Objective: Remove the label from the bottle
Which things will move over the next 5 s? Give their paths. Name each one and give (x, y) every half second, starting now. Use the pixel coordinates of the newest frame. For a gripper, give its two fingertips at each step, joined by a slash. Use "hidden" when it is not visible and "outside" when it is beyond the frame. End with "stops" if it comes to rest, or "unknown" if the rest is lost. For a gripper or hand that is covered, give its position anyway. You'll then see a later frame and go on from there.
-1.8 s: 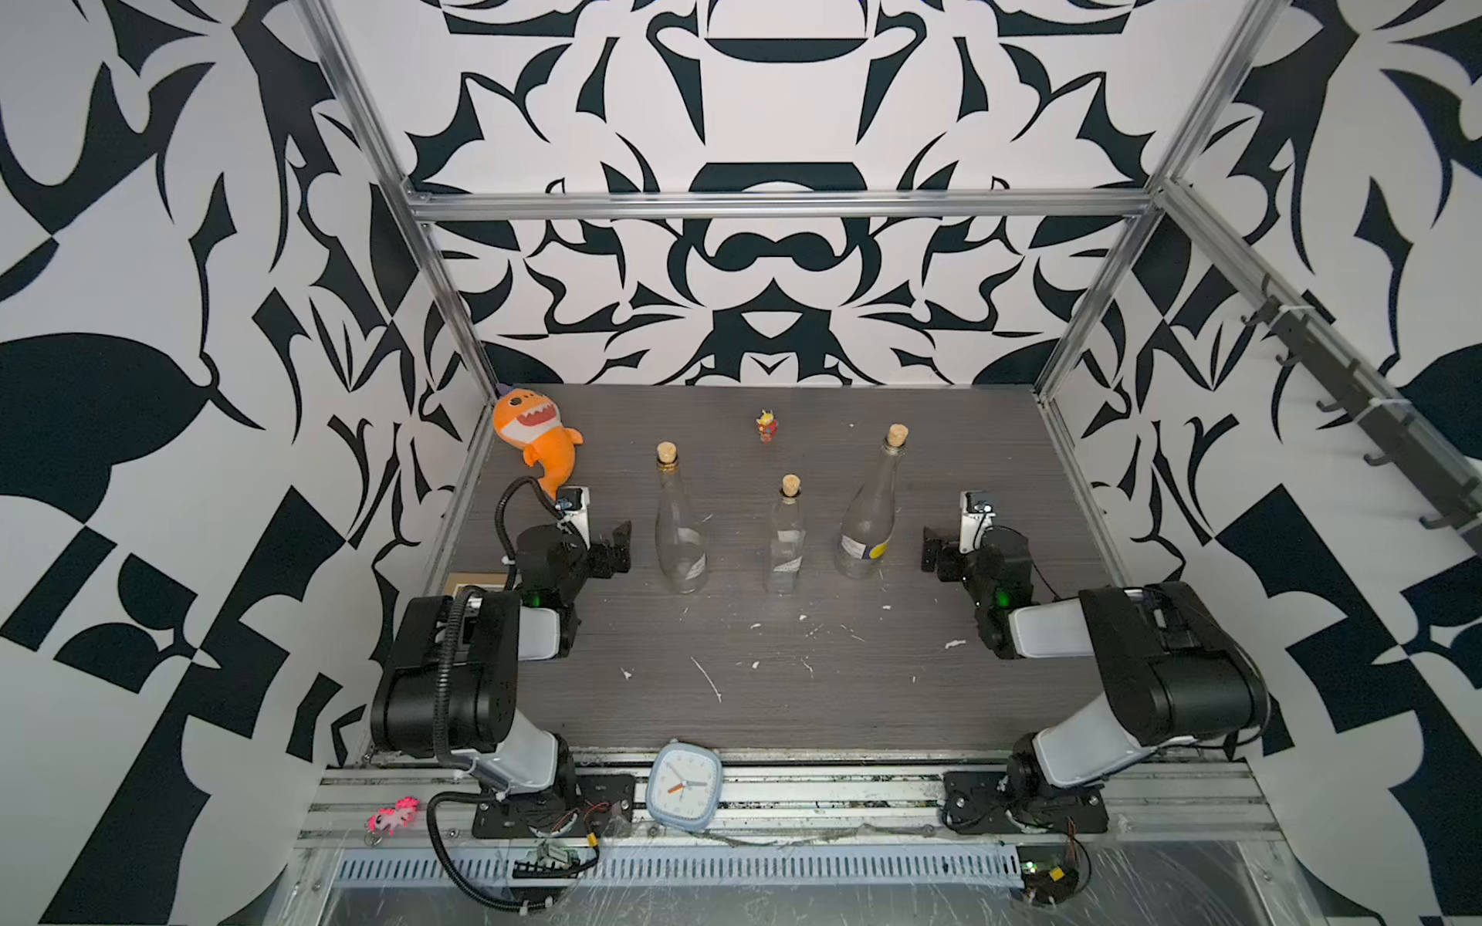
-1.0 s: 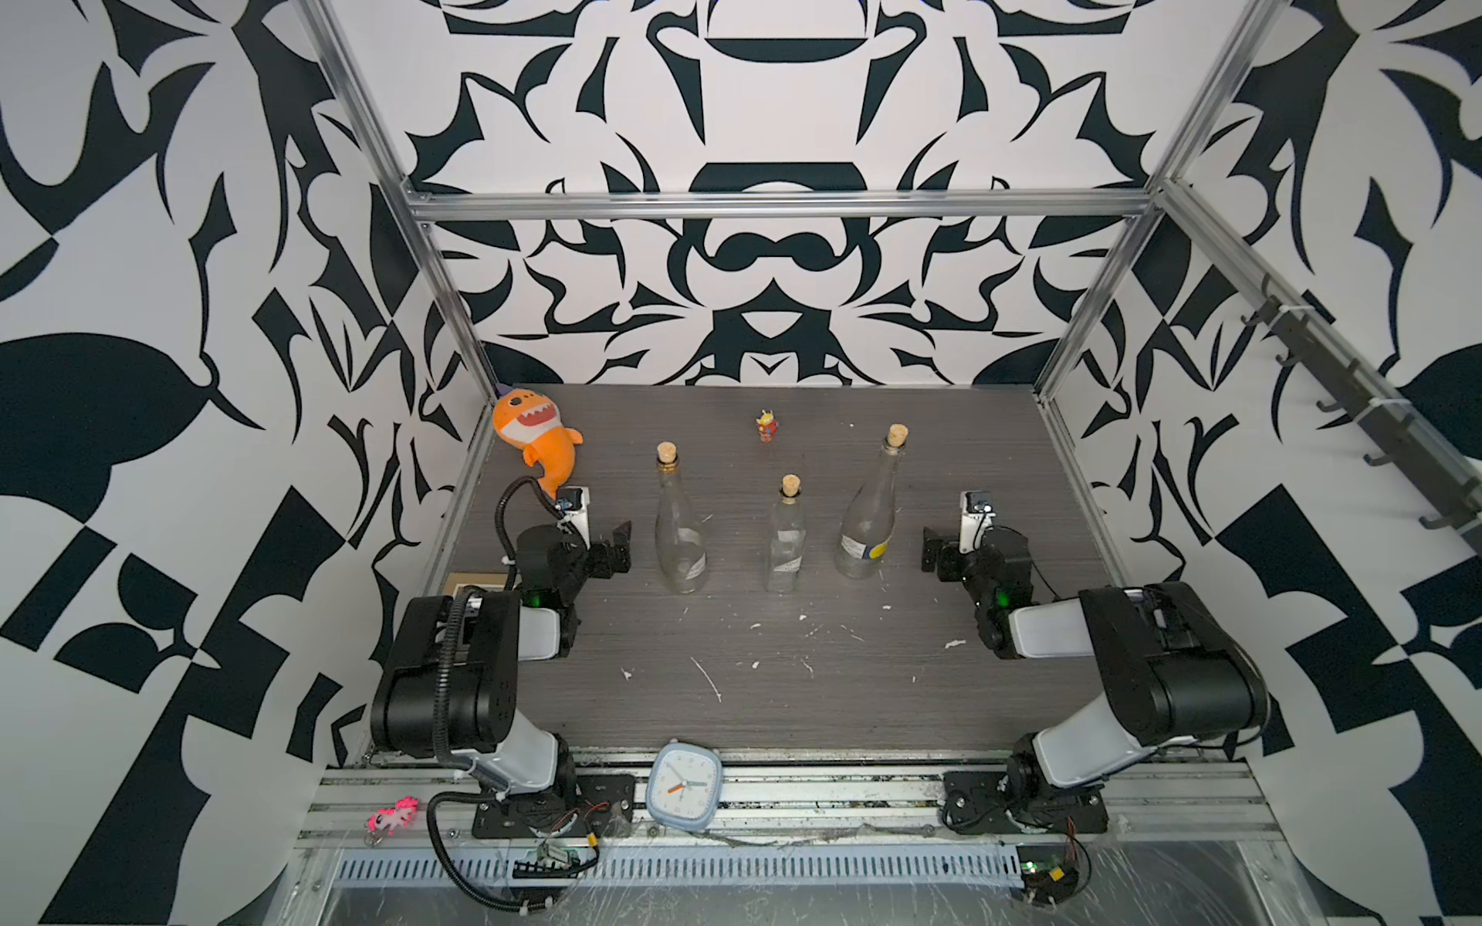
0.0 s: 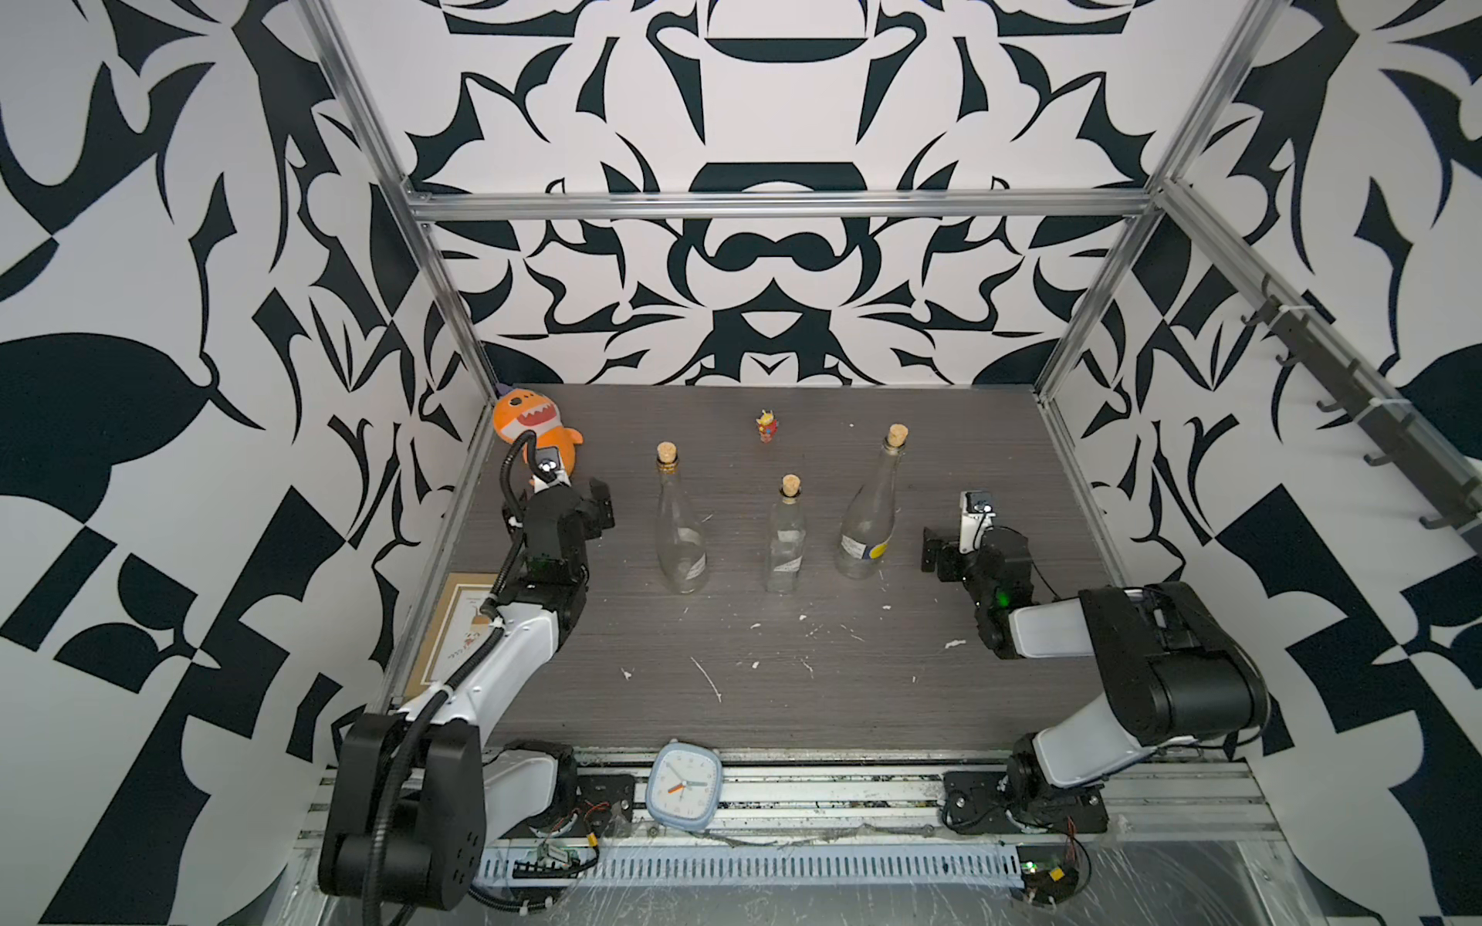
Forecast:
left gripper: (602, 482)/(607, 507) (577, 470)/(584, 497) (596, 458)/(592, 499) (663, 478)/(640, 519) (688, 479)/(663, 515) (700, 474)/(678, 504) (709, 480)/(688, 507) (711, 496)/(692, 525) (709, 513)/(692, 544) (710, 512)/(694, 541) (713, 497)/(697, 526)
right gripper: (924, 530)/(924, 556) (932, 530)/(930, 556) (968, 480)/(964, 506) (981, 455)/(980, 493) (973, 457)/(958, 501) (962, 465)/(927, 511) (949, 469)/(911, 514) (935, 471)/(900, 516) (923, 473)/(890, 519) stops

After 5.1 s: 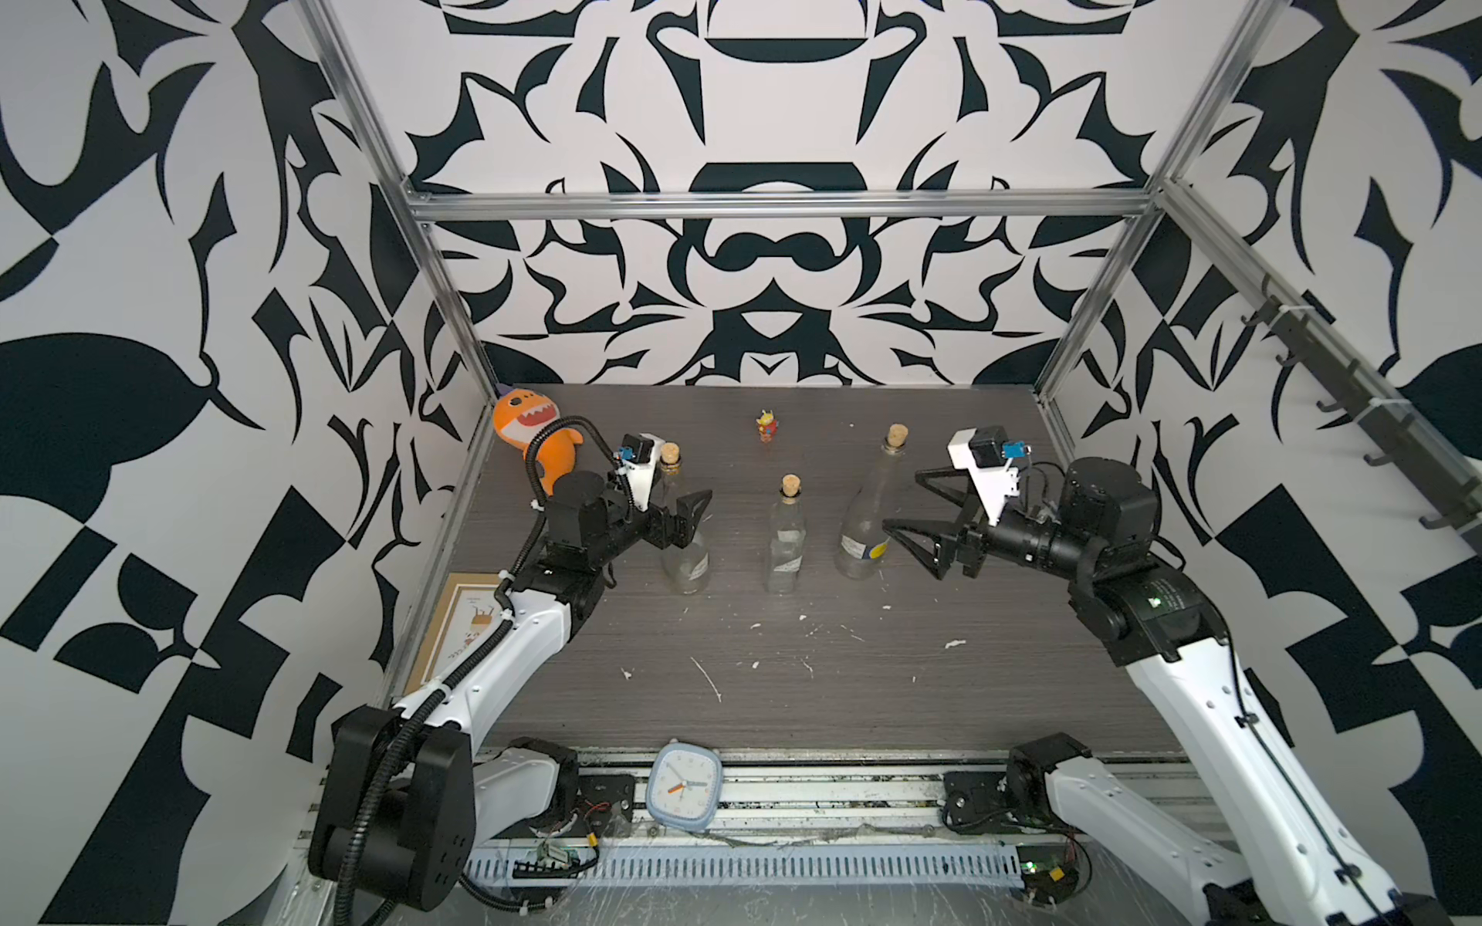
clear corked glass bottle: (681, 530) (674, 519) (671, 519) (657, 514) (617, 544) (593, 569) (589, 575) (586, 581) (590, 573) stops
white sticker label: (695, 567) (685, 553) (683, 553) (675, 557) (647, 584) (628, 604) (624, 608) (621, 611) (626, 605) stops
left gripper: (713, 491)/(697, 521) (713, 484)/(699, 507) (709, 484)/(695, 507) (692, 472)/(680, 494) (644, 483)/(636, 502) (613, 497)/(609, 515) (609, 503)/(604, 522) (604, 509)/(600, 528) (612, 505)/(606, 524) (616, 505)/(609, 523) (625, 507)/(618, 523)
right gripper: (915, 475)/(882, 521) (912, 475)/(880, 521) (910, 477)/(878, 521) (857, 502)/(828, 549) (758, 564)/(728, 607) (690, 599)/(659, 635) (662, 598)/(635, 629) (634, 597)/(611, 623) (629, 605)/(619, 615) stops

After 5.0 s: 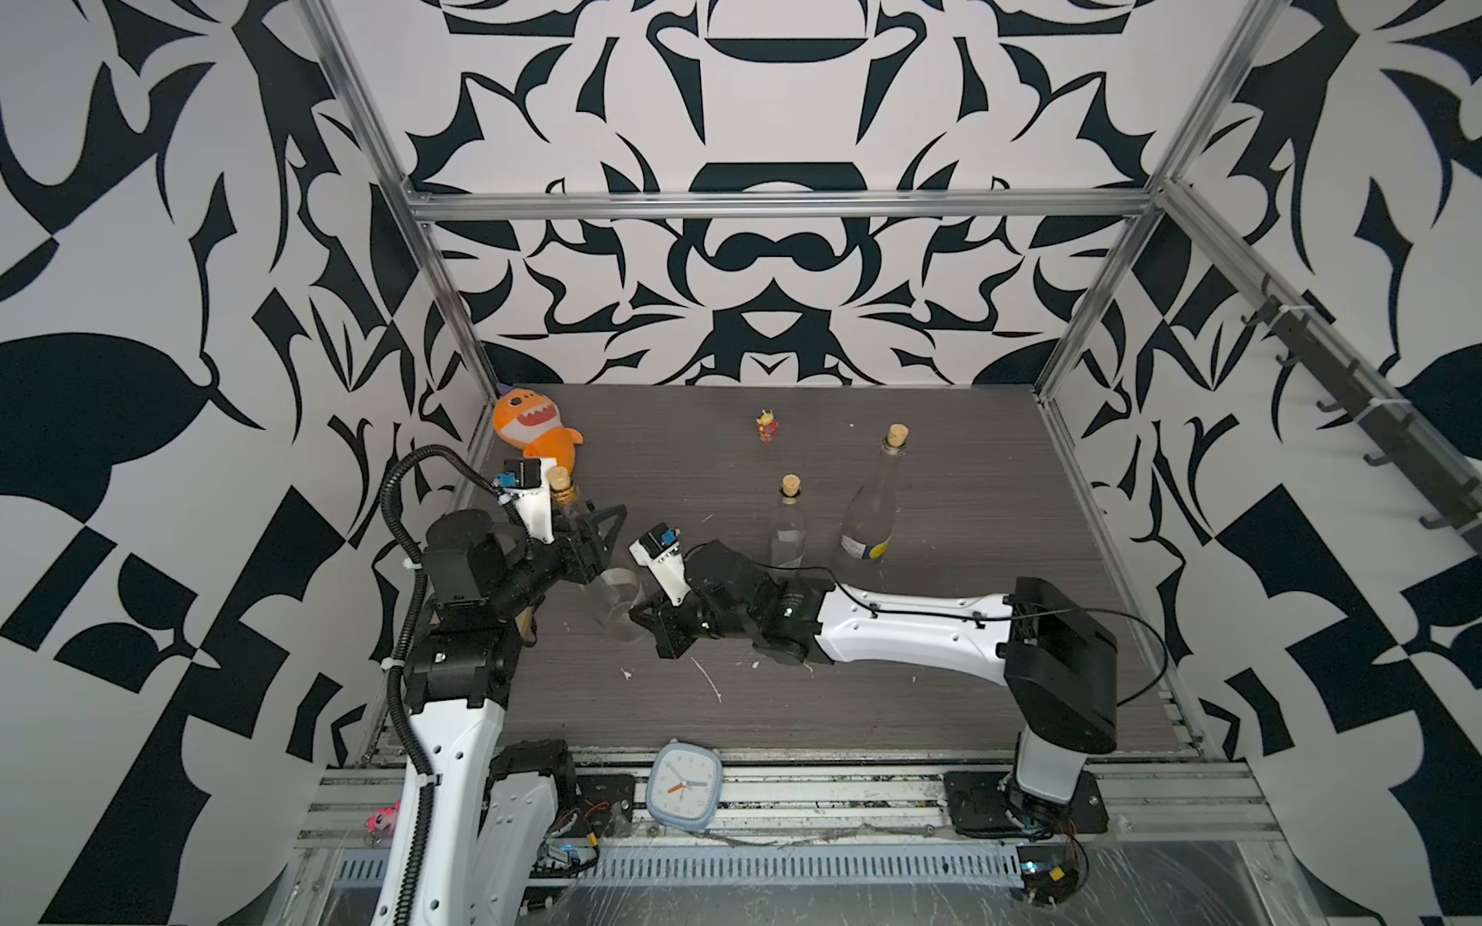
right gripper: (634, 607)/(630, 613) (644, 607)/(639, 613) (648, 601)/(630, 618) (652, 594)/(626, 616) (655, 588)/(630, 608) (660, 587)/(637, 605) (665, 586)/(644, 602) (653, 586)/(629, 605) (644, 586)/(620, 604) (639, 588)/(617, 603) (634, 593)/(616, 604)

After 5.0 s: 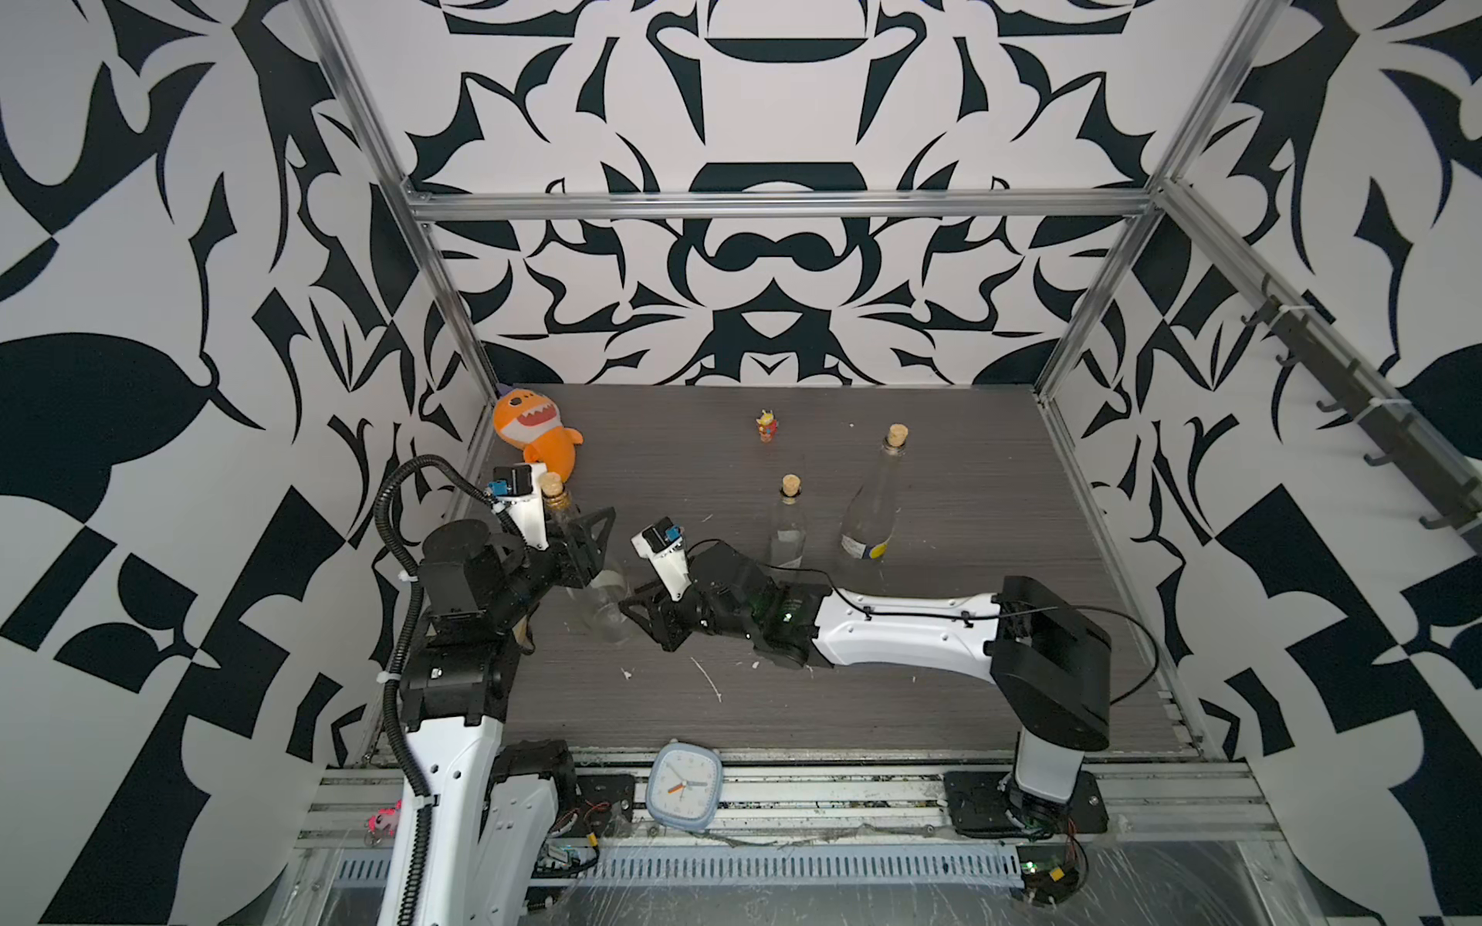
right gripper: (634, 593)/(616, 604) (629, 598)/(618, 608) (624, 600)/(618, 607) (623, 598)/(618, 605) (628, 599)/(624, 606) (637, 603)/(633, 610) (652, 610)/(646, 617) (652, 606)/(637, 620) (648, 595)/(633, 608) stops

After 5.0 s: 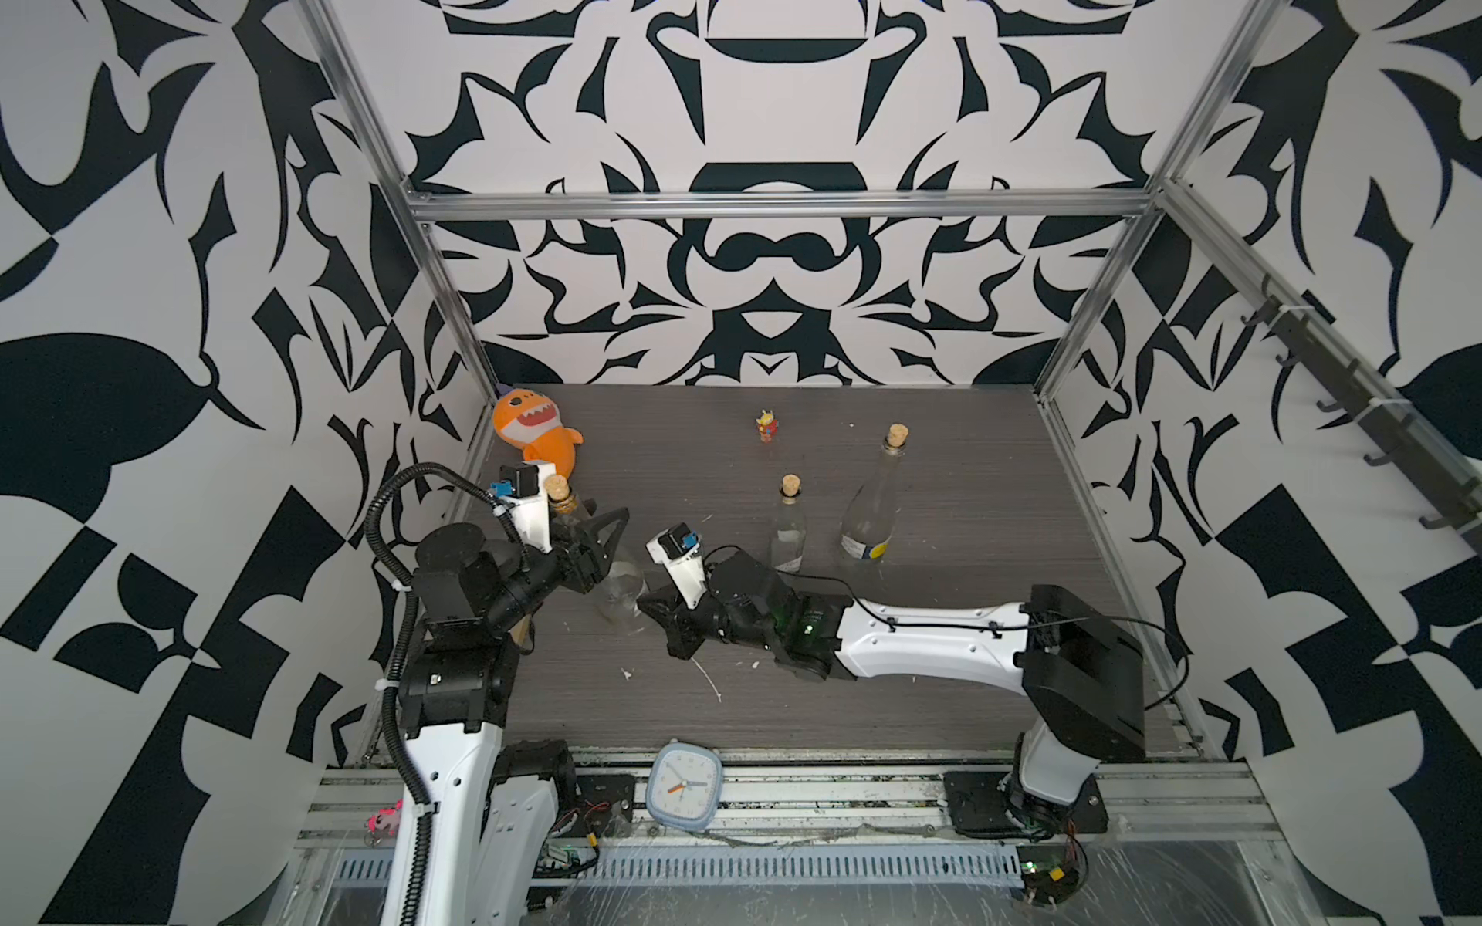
clear corked glass bottle: (604, 567) (607, 567) (609, 567) (609, 567) (609, 567) (609, 569) (609, 569) (607, 567) (607, 567) (627, 569) (639, 572)
white sticker label: (639, 597) (639, 597) (644, 602) (644, 602) (644, 600) (645, 600) (646, 600) (641, 595) (641, 595) (662, 604) (681, 609)
left gripper: (627, 509)/(623, 528) (630, 509)/(623, 528) (630, 509)/(625, 528) (630, 512)/(625, 528) (630, 512)/(625, 528) (631, 512)/(625, 529) (632, 512)/(625, 530) (627, 509)/(621, 528) (627, 509)/(621, 528) (648, 521)/(641, 537) (662, 521)/(653, 537)
right gripper: (641, 595)/(634, 602) (644, 597)/(639, 604) (662, 600)/(655, 607) (653, 604)/(637, 623) (648, 600)/(632, 618) (650, 598)/(635, 615) (648, 597)/(637, 611) (641, 597)/(637, 604) (641, 597)/(637, 604) (665, 607)/(660, 613) (683, 609)/(678, 616)

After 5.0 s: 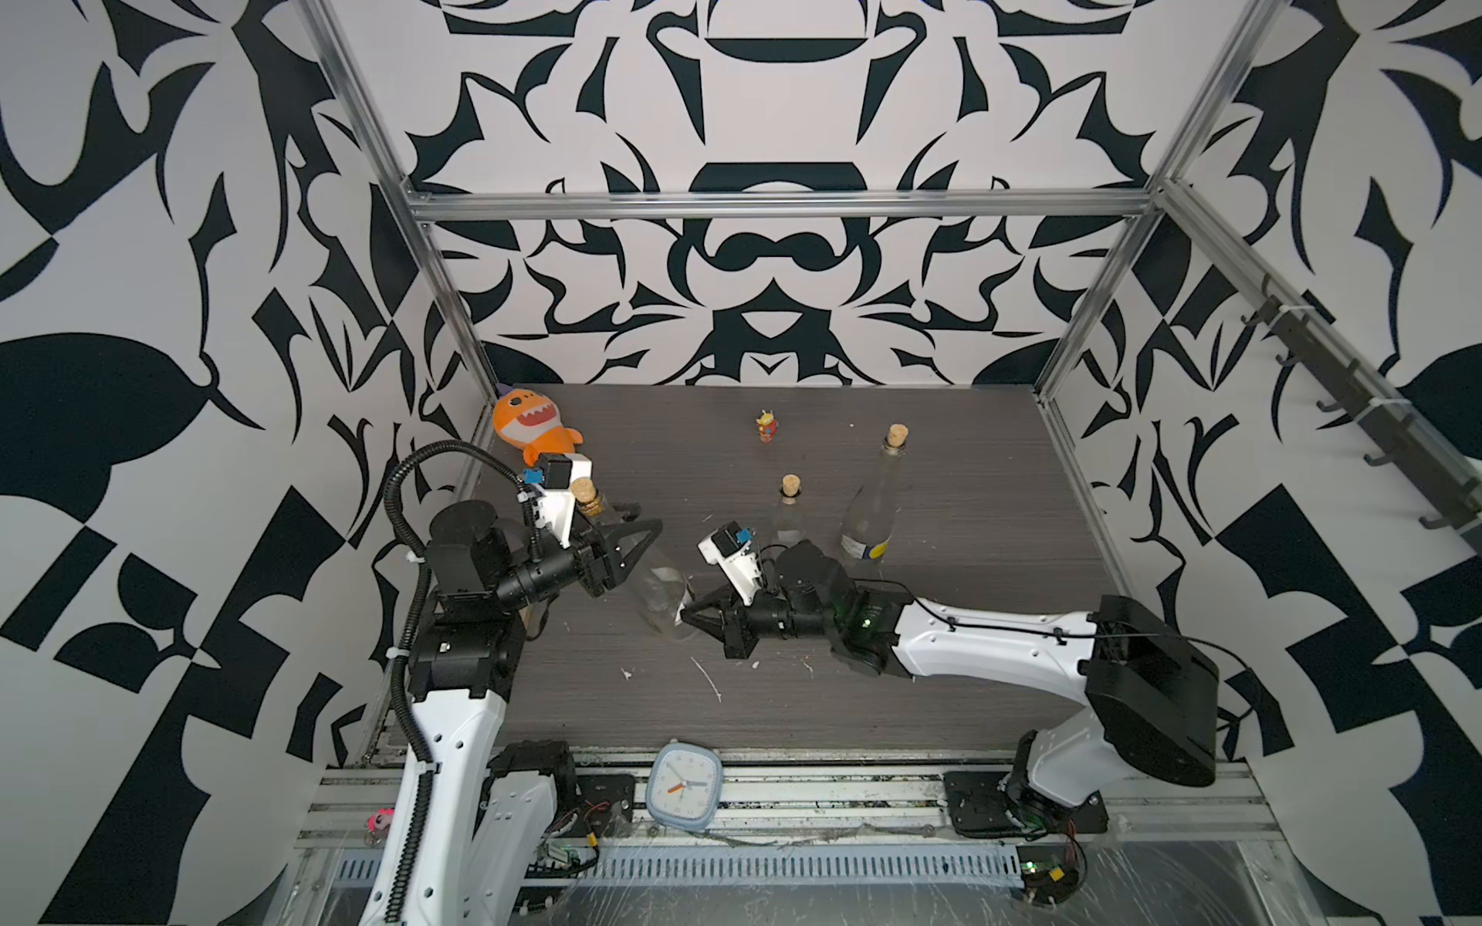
clear corked glass bottle: (639, 572) (651, 575) (658, 579) (660, 581) (659, 581) (656, 580) (654, 577) (661, 582) (678, 593) (695, 609) (706, 627)
white sticker label: (681, 609) (692, 614) (696, 618) (695, 620) (693, 620) (691, 619) (689, 618) (697, 625) (718, 638) (736, 654) (753, 669)
left gripper: (662, 521)/(653, 537) (669, 524)/(661, 539) (675, 529)/(668, 542) (678, 532)/(671, 544) (677, 532)/(670, 544) (676, 531)/(669, 544) (675, 532)/(668, 544) (685, 544)/(678, 555) (701, 559)/(695, 571) (715, 578)/(709, 589) (722, 593)/(718, 602)
right gripper: (683, 609)/(678, 616) (700, 612)/(695, 619) (713, 617)/(709, 625) (713, 622)/(704, 639) (702, 621)/(688, 644) (695, 620)/(685, 634) (691, 619)/(685, 627) (701, 624)/(697, 632) (724, 636)/(719, 644) (746, 652)/(741, 659) (764, 667)/(760, 676)

